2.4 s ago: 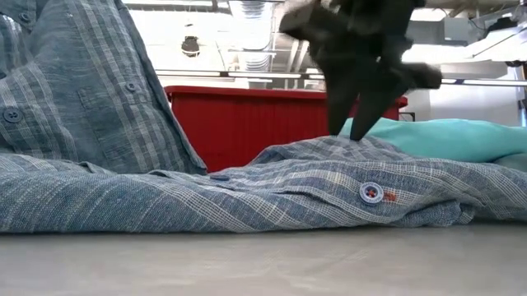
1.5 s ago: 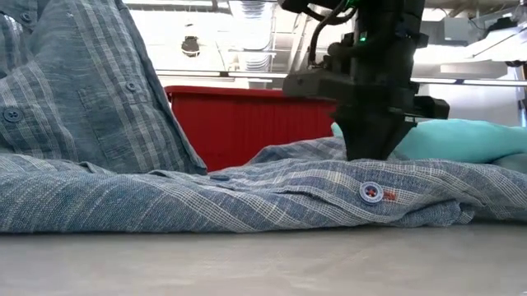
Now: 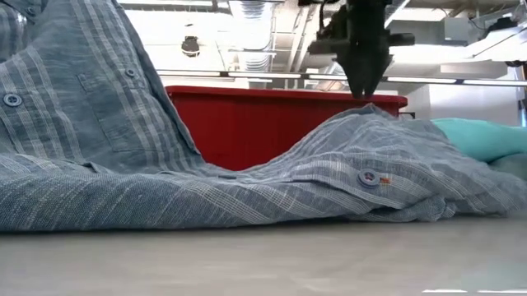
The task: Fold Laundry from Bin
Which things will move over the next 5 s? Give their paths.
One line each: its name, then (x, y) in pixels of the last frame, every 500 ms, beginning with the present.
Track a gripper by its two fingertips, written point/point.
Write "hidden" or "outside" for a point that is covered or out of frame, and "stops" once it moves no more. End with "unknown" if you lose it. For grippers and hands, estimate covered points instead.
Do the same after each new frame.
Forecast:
blue striped button-up shirt: (206, 160) (206, 160) (206, 160) (205, 160) (204, 160) (204, 160) (204, 160) (193, 160) (192, 160) (194, 160) (200, 158)
right gripper: (357, 99)/(367, 99) (430, 96)/(455, 104) (453, 158)/(484, 169) (434, 168)/(452, 175) (443, 142)/(449, 147) (449, 126)/(465, 136) (421, 154)/(461, 176) (374, 131)/(417, 155) (396, 149)/(413, 162) (400, 139)/(408, 146) (405, 113)/(411, 117)

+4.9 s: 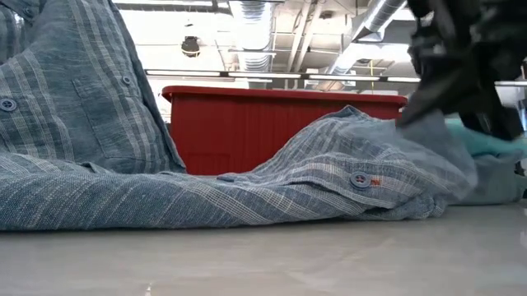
blue striped button-up shirt: (196, 159) (217, 157) (239, 156) (233, 162) (230, 165) (229, 166) (227, 170) (217, 173) (209, 161) (206, 151) (224, 146)
right gripper: (397, 123)/(403, 127) (436, 71)/(444, 75) (474, 19)/(485, 23) (453, 68)/(463, 71) (442, 86)/(461, 88) (441, 88)/(480, 86) (426, 116)/(478, 122) (441, 173)/(453, 175) (428, 118)/(437, 121) (421, 77)/(429, 79) (443, 87)/(452, 89)

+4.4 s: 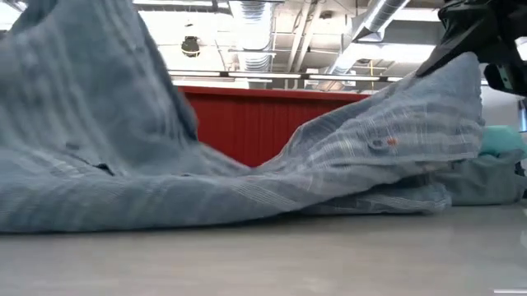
blue striped button-up shirt: (202, 152) (221, 147) (240, 142) (257, 123) (256, 143) (256, 164) (252, 160) (240, 153) (236, 143) (265, 117) (273, 104)
right gripper: (417, 75)/(425, 77) (439, 85)/(448, 87) (461, 95)/(470, 97) outside (429, 52)/(436, 56) (418, 75)/(427, 78) (410, 76)/(420, 79) (409, 53)/(417, 55) (412, 31)/(420, 32) (431, 11)/(438, 13) outside

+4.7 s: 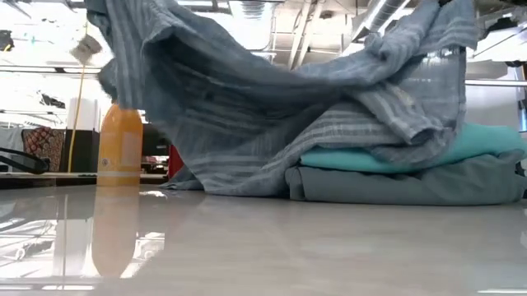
blue striped button-up shirt: (276, 107) (272, 103) (268, 99) (263, 95) (258, 92) (254, 93) (263, 138) (277, 142) (288, 140) (275, 138) (272, 133)

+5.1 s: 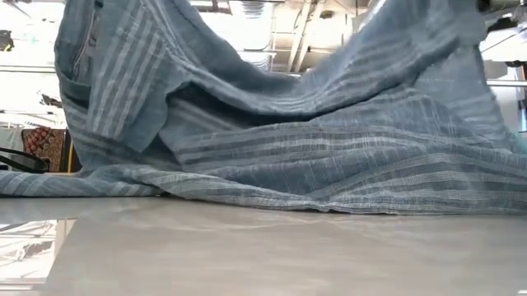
blue striped button-up shirt: (272, 132) (269, 119) (265, 106) (261, 129) (269, 127) (252, 61) (255, 78) (266, 119) (276, 160) (279, 161) (283, 162)
left gripper: outside outside outside outside outside outside outside outside (111, 34)/(117, 27) (121, 43)/(127, 37) (130, 53)/(136, 46)
right gripper: outside outside outside (399, 12)/(406, 16) outside outside outside outside (422, 81)/(431, 84) (443, 94)/(452, 97) (464, 108)/(473, 110)

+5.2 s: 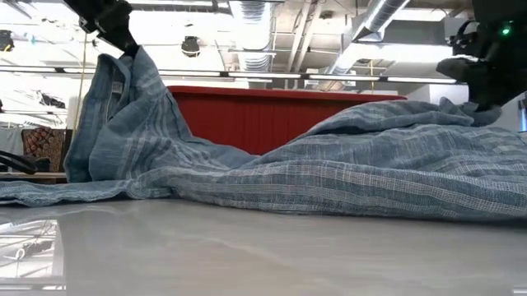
blue striped button-up shirt: (284, 163) (284, 163) (284, 163) (284, 163) (284, 164) (284, 167) (276, 170) (276, 177) stops
left gripper: (134, 57)/(140, 50) (138, 55)/(144, 49) (142, 54)/(148, 48) (145, 54)/(151, 48) (145, 57)/(151, 50) (145, 58)/(152, 51) (138, 60)/(145, 54) (135, 71)/(142, 65) stops
right gripper: (473, 113)/(481, 115) (457, 108)/(466, 110) (442, 103)/(450, 106) (443, 123)/(452, 126) (466, 181)/(480, 185) outside outside outside outside outside (0, 215)/(0, 222)

